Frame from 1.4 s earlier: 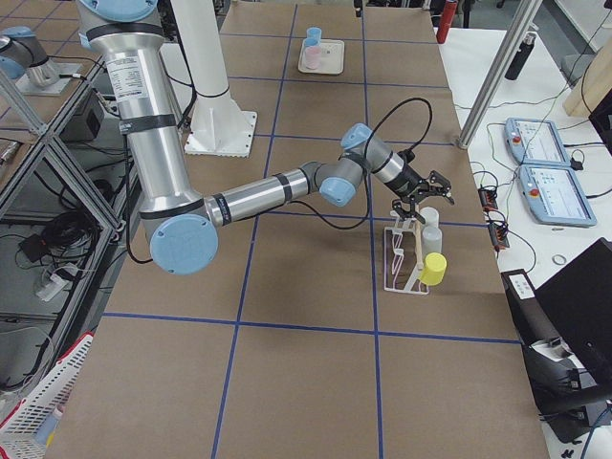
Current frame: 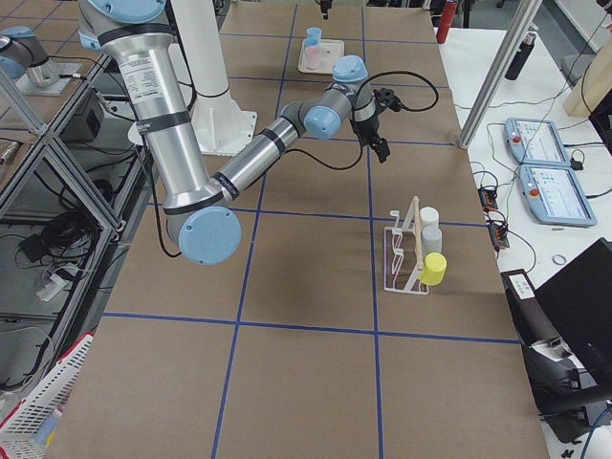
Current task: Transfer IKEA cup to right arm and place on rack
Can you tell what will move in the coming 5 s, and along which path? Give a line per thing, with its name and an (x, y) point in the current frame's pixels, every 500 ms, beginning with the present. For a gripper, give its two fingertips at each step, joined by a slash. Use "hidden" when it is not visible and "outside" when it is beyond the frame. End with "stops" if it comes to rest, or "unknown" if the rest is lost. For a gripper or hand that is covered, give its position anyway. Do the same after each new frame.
light blue cup: (314, 36) (314, 36) (314, 36) (313, 37) (312, 37) (318, 33) (325, 28) (341, 23) (363, 16) (367, 14) (361, 19)
robot's left gripper: (329, 10)/(326, 19) (322, 16)/(319, 25) (318, 21)/(315, 29) (315, 26)/(313, 31) (314, 30)/(313, 32) (314, 32)/(314, 32) (320, 25)/(320, 25) (343, 12)/(343, 12) (359, 10)/(359, 10) (363, 7)/(363, 7) (358, 15)/(358, 15)
robot's right gripper: (365, 145)/(382, 160) (358, 142)/(375, 158) (358, 143)/(374, 158) (358, 144)/(374, 159) (358, 144)/(374, 159) (358, 142)/(374, 158) (359, 140)/(375, 155) (363, 129)/(380, 143) (362, 118)/(380, 130) (359, 90)/(377, 98) (354, 59)/(372, 65)

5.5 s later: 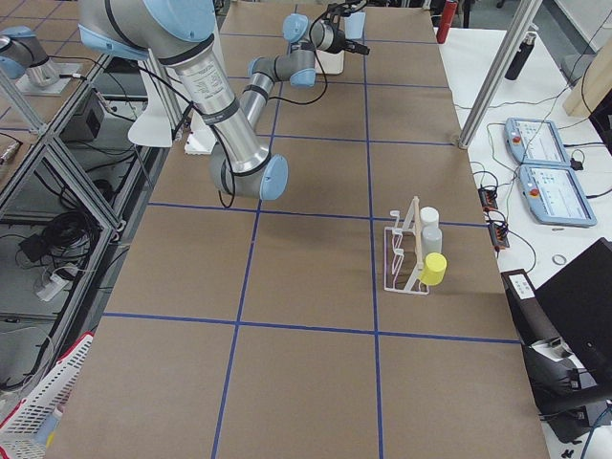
light blue cup: (354, 25) (345, 19) (344, 18) (343, 17) (342, 18) (340, 19) stops
robot's right gripper: (346, 44)/(364, 48) (338, 40)/(356, 43) (330, 40)/(348, 42) (329, 37)/(346, 39) stops

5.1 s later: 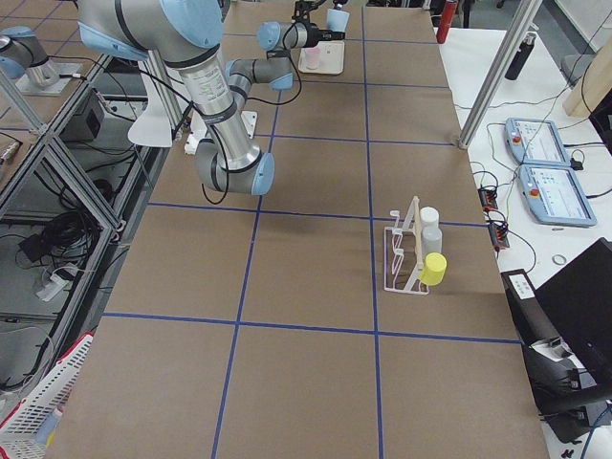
light blue cup: (337, 23) (337, 23) (337, 23) (342, 28) (352, 38) (367, 68) (387, 113) (405, 155) (404, 172) (402, 188) (401, 192)
robot's left gripper: (334, 17)/(335, 17) (334, 17)/(335, 17) (332, 17)/(338, 15) (337, 10)/(346, 6) (354, 12)/(362, 10) (362, 18)/(365, 21) (361, 15)/(360, 21) (358, 14)/(357, 21) stops
robot's right gripper: (330, 34)/(344, 35) (330, 34)/(344, 35) (331, 34)/(343, 35) (332, 39)/(345, 39) (345, 54)/(357, 52) (367, 79)/(381, 75) (385, 128)/(402, 119) (402, 168)/(420, 153) (408, 193)/(424, 178) (404, 193)/(417, 181) (404, 196)/(415, 185)

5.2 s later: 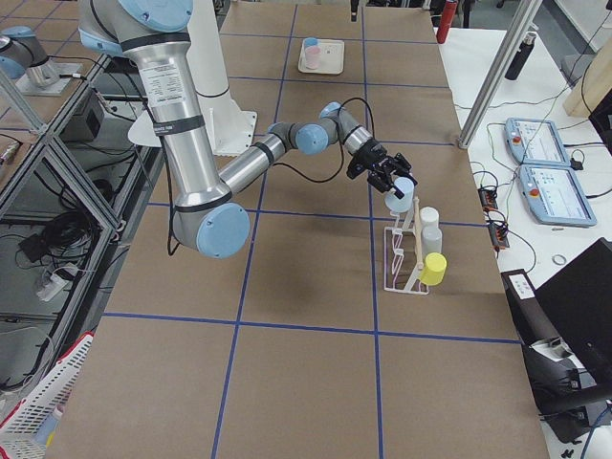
light blue cup: (400, 194) (399, 198) (398, 206) (396, 216) (395, 220) stops
robot's left gripper: (355, 15)/(353, 22) (353, 16)/(352, 22) (353, 16)/(352, 22) (353, 16)/(352, 22) (353, 16)/(352, 22) (354, 15)/(352, 21) (351, 9)/(346, 17) (348, 9)/(343, 17) (335, 14)/(331, 24) (322, 28)/(318, 36) (316, 31)/(312, 38)
robot's right gripper: (403, 198)/(415, 187) (402, 202)/(414, 191) (401, 205)/(413, 195) (401, 208)/(413, 197) (401, 202)/(415, 190) (396, 185)/(415, 168) (374, 163)/(398, 149) (361, 130)/(381, 132) (356, 110)/(371, 118) (350, 101)/(363, 112) (345, 99)/(358, 111)

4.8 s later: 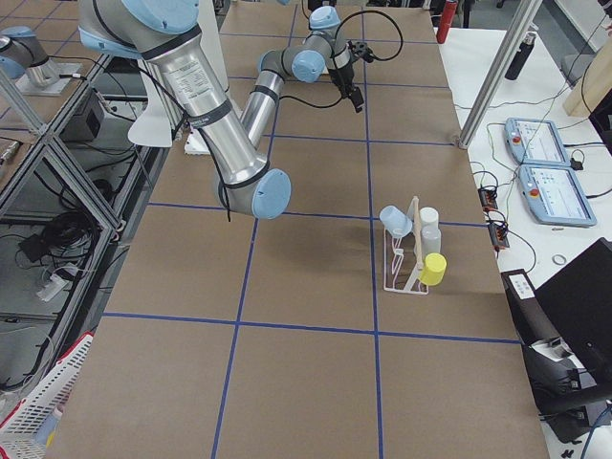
light blue cup: hidden hidden hidden hidden hidden hidden hidden (351, 29) (353, 23) (356, 19) (359, 19)
robot's left gripper: (317, 30)/(313, 37) (315, 34)/(312, 39) (314, 37)/(313, 40) (314, 41)/(313, 42) (314, 42)/(313, 42) (318, 38)/(317, 38) (339, 25)/(339, 25) (350, 23)/(350, 23) (351, 17)/(352, 17) (351, 12)/(351, 12) (355, 12)/(356, 12)
robot's right gripper: (346, 99)/(359, 111) (345, 100)/(358, 112) (345, 101)/(358, 113) (344, 102)/(357, 114) (344, 102)/(357, 115) (344, 102)/(357, 114) (354, 92)/(368, 104) (358, 81)/(373, 92) (355, 72)/(371, 82) (346, 67)/(363, 74) (335, 55)/(352, 60)

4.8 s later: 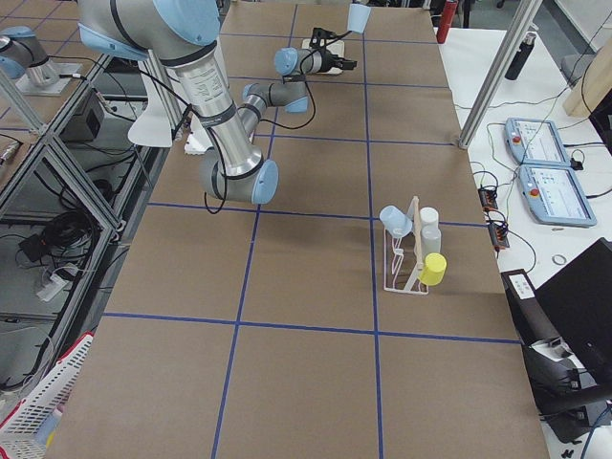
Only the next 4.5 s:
light blue cup: (359, 18) (359, 21) (352, 27) (351, 29) (351, 29) (350, 30) stops
robot's left gripper: (354, 12)/(354, 12) (355, 14)/(356, 14) (350, 21)/(350, 21) (347, 23)/(347, 23) (347, 23)/(348, 23) (347, 23)/(347, 23) stops
robot's right gripper: (338, 58)/(355, 64) (332, 49)/(348, 55) (332, 43)/(348, 48) (333, 43)/(350, 47) (334, 46)/(350, 50) (334, 45)/(350, 48) stops

